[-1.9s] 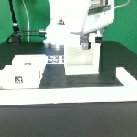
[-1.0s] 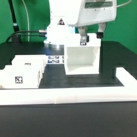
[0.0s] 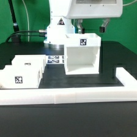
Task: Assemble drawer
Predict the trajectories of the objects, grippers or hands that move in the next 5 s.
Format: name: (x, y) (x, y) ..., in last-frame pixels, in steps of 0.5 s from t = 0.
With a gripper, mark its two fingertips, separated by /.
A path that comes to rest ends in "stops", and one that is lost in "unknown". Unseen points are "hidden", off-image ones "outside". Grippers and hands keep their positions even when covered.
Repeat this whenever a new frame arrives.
white drawer housing: (82, 54) (82, 54) (82, 54) (82, 54) (81, 53) (81, 54) (82, 58) (82, 65) (82, 65) (83, 64) (89, 63)
gripper: (84, 34)/(101, 32) (86, 36)/(104, 35) (85, 38)/(104, 36) (86, 41)/(105, 40) (94, 40)/(96, 40) (95, 40)/(96, 40) (96, 44)/(97, 44) (98, 50)/(99, 49) (99, 50)/(100, 49) (103, 51)/(105, 51) (106, 50)/(107, 50)

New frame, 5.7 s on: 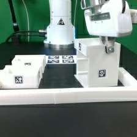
white drawer housing: (98, 62) (103, 64) (108, 66) (110, 67) stops
gripper: (108, 52)/(109, 52) (115, 54)/(116, 54) (122, 57)/(123, 58) (122, 58)/(123, 58) (119, 56)/(129, 59) (116, 52)/(132, 54) (106, 38)/(122, 38) (94, 35)/(118, 31) (88, 35)/(113, 30) (52, 40)/(75, 37) (51, 41)/(74, 37)

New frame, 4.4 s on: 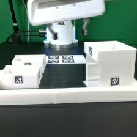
small white drawer with knob: (21, 77) (21, 77) (21, 77) (21, 77) (21, 77) (21, 77) (21, 77) (21, 76) (25, 73) (30, 70) (36, 71)
gripper: (58, 39)/(81, 35) (52, 40)/(74, 37) (36, 49)/(59, 47) (31, 54)/(54, 53) (28, 63)/(51, 62) (27, 74)/(48, 74) (27, 76)/(48, 76) (36, 76)/(40, 76) (37, 76)/(39, 76) (47, 67)/(48, 67) (48, 68)/(49, 68)

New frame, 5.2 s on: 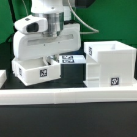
small white drawer with knob: (38, 71) (43, 73) (50, 73) (56, 75) (60, 77) (62, 79) (65, 79) (69, 80) (73, 81) (79, 82) (79, 82)
gripper: (49, 68)/(50, 68) (49, 69)/(50, 68) (50, 69)/(50, 68) (51, 70)/(51, 69) (53, 73)/(53, 73) (55, 75)/(55, 74) (58, 76)/(58, 75) (58, 76)/(58, 76) (62, 78)/(62, 77) (66, 78)/(66, 78) (68, 78)/(68, 78)

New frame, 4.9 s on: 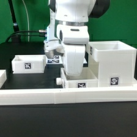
small white drawer with knob: (79, 82) (80, 82) (81, 82) (81, 82) (80, 81) (76, 81) (70, 81) (70, 81) (76, 81) (77, 81) (79, 81)
gripper: (67, 78)/(67, 78) (69, 78)/(69, 78) (74, 79)/(74, 78) (74, 78)/(74, 78) (73, 79)/(73, 78) (69, 79)/(69, 78) (62, 79)/(62, 78) (61, 78)/(61, 78) (71, 77)/(71, 76) (69, 77)/(69, 76) (70, 77)/(70, 77)

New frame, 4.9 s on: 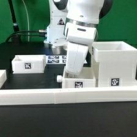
small white drawer with knob: (78, 81) (80, 81) (82, 80) (81, 80) (79, 79) (79, 82) stops
gripper: (70, 77)/(70, 77) (70, 78)/(70, 77) (71, 77)/(71, 77) (72, 77)/(72, 76) (72, 78)/(72, 77) (70, 79)/(71, 75) (71, 77)/(71, 70) (62, 71)/(64, 64) (62, 68)/(63, 60) (59, 69)/(60, 62) (51, 70)/(53, 62)

